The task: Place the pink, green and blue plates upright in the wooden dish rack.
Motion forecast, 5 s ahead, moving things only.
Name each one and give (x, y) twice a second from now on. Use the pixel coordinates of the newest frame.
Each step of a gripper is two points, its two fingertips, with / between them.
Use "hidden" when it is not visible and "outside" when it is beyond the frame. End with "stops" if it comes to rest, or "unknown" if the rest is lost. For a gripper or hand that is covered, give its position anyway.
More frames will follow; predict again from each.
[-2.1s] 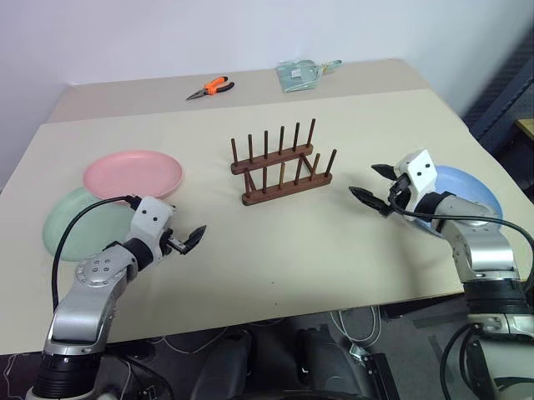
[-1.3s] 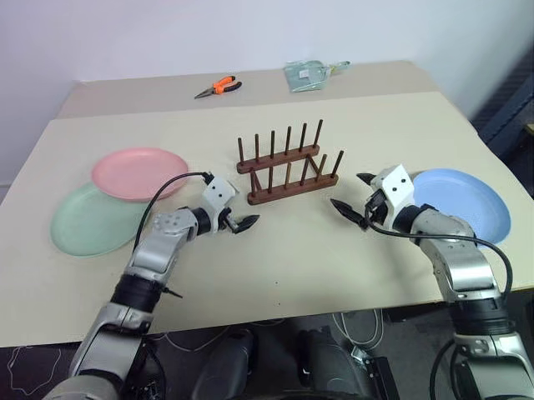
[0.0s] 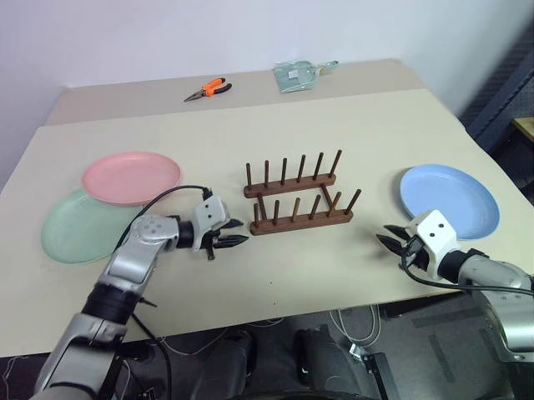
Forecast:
wooden dish rack: (300, 198) (310, 193) (303, 174) (300, 169) stops
pink plate: (131, 178) (149, 173) (141, 176) (137, 176) (139, 175) (147, 151) (222, 100) (283, 82) (310, 92) (376, 84) (363, 109)
green plate: (92, 224) (108, 213) (100, 219) stops
blue plate: (450, 202) (463, 212) (455, 208) stops
left gripper: (249, 238)/(244, 223) (290, 233)/(284, 224) (270, 210)/(257, 200) (198, 193)/(177, 185) (116, 177)/(99, 181) (131, 164)/(127, 171) (195, 113)/(191, 117) (260, 92)/(255, 96) (253, 119)/(237, 117) (237, 165)/(203, 148) (270, 216)/(244, 191)
right gripper: (375, 234)/(383, 226) (340, 218)/(352, 215) (328, 214)/(344, 201) (313, 221)/(335, 196) (305, 221)/(327, 193) (310, 206)/(333, 174) (291, 181)/(309, 140) (272, 156)/(279, 125) (309, 127)/(311, 120) (361, 106)/(369, 104) (350, 119)/(362, 115)

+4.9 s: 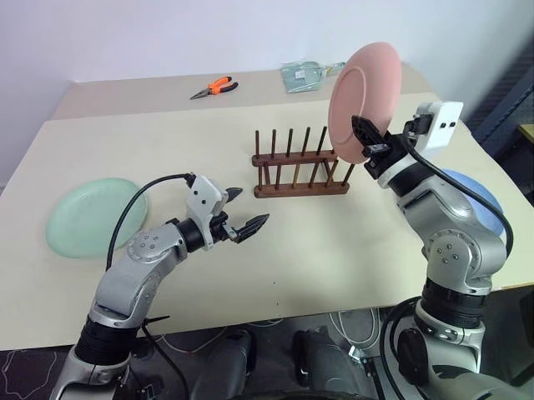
pink plate: (365, 102) (355, 136) (348, 135) (351, 137) (352, 137) (349, 136) (348, 136) (349, 136) (344, 133) stops
green plate: (97, 217) (97, 217) (96, 219) (106, 209) (144, 161) (208, 113) (255, 119) (297, 67) (329, 98) (325, 101) (318, 104)
left gripper: (270, 214)/(243, 189) (274, 223)/(247, 197) (193, 194)/(163, 186) (76, 222)/(65, 234) (104, 173)/(98, 179) (162, 112)/(158, 116) (212, 99)/(205, 102) (144, 112)/(104, 112) (240, 198)/(220, 185) (243, 202)/(224, 188) (244, 205)/(226, 191)
right gripper: (352, 116)/(361, 113) (342, 129)/(365, 122) (350, 75)/(406, 36) (251, 177)/(272, 127) (255, 188)/(271, 139) (255, 185)/(261, 150) (261, 159)/(259, 152) (288, 109)/(304, 108) (319, 105)/(329, 103) (316, 105)/(326, 103) (309, 109)/(319, 107)

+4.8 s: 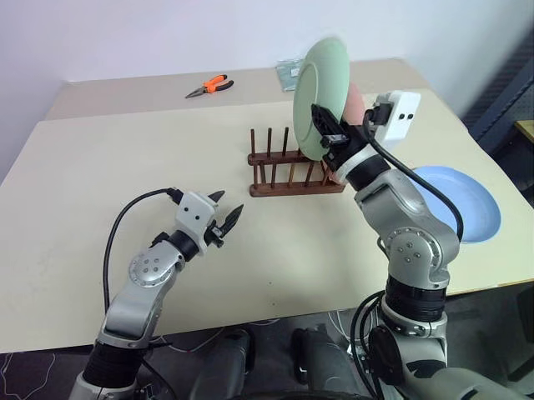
green plate: (321, 99) (314, 112) (308, 131) (312, 136) (313, 136) (314, 136) (314, 136) (312, 136) (305, 135) (302, 135) (301, 134)
blue plate: (451, 204) (451, 204) (451, 204) (458, 207) (462, 207) (466, 205) (468, 206) (454, 74) (323, 46) (244, 91) (252, 97)
left gripper: (244, 204)/(225, 191) (244, 206)/(226, 192) (244, 206)/(226, 193) (252, 204)/(234, 191) (257, 204)/(239, 191) (261, 205)/(243, 190) (260, 206)/(243, 191) (248, 202)/(231, 188) (221, 199)/(202, 187) (206, 199)/(186, 189) (211, 201)/(191, 190)
right gripper: (312, 104)/(322, 102) (305, 116)/(315, 114) (294, 112)/(320, 101) (394, 113)/(430, 106) (422, 148)/(451, 142) (425, 191)/(442, 183) (431, 201)/(439, 194) (428, 67)/(441, 65) (313, 23)/(326, 23) (239, 62)/(248, 61) (246, 67)/(254, 67)

